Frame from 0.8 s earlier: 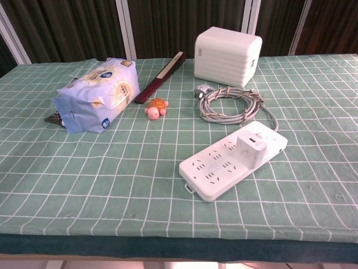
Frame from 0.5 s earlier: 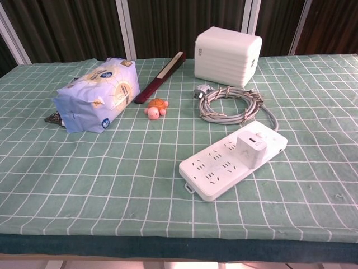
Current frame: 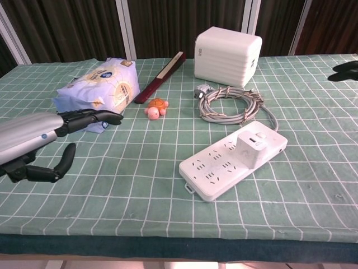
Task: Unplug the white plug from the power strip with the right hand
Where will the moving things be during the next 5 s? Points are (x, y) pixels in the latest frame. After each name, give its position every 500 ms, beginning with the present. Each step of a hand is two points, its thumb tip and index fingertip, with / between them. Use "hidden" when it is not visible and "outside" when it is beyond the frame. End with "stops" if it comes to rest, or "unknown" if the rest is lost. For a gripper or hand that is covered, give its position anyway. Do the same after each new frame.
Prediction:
white plug: (251, 149) (251, 149) (251, 149) (251, 149) (252, 149) (252, 148) (250, 148) (251, 147) (254, 144) (256, 140) (258, 137)
white power strip: (233, 161) (233, 161) (233, 161) (233, 161) (235, 160) (234, 161) (233, 161) (234, 160) (237, 158) (238, 156) (240, 152)
left robot hand: (73, 145)/(120, 123) (138, 167)/(183, 144) (166, 191)/(209, 169) (180, 194)/(219, 173) (182, 197)/(222, 176) (181, 199)/(221, 178) (179, 200)/(219, 179) (177, 201)/(217, 180) (176, 203)/(216, 182) stops
right robot hand: (357, 150)/(329, 79) (328, 154)/(282, 82) (306, 151)/(260, 88) (290, 163)/(245, 104) (273, 174)/(229, 124) (258, 175)/(221, 134) (252, 171)/(226, 143) (252, 168)/(233, 148) (256, 167)/(236, 146) (257, 163)/(237, 143) (260, 160)/(239, 138)

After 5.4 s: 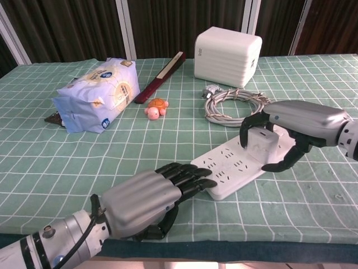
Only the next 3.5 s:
white plug: (262, 145) (263, 141) (263, 136) (282, 121) (332, 132) hidden (350, 175) (350, 175)
white power strip: (244, 157) (247, 158) (251, 163) stops
left robot hand: (176, 206)/(216, 184) (177, 208)/(218, 185) (179, 209)/(220, 187) (175, 188)/(218, 165) (140, 148)/(179, 118) (109, 135)/(144, 101) (99, 134)/(134, 100) outside
right robot hand: (262, 168)/(244, 146) (262, 164)/(245, 141) (258, 159)/(243, 136) (277, 146)/(261, 119) (341, 168)/(326, 144) (357, 180)/(348, 148) (357, 174)/(336, 129) outside

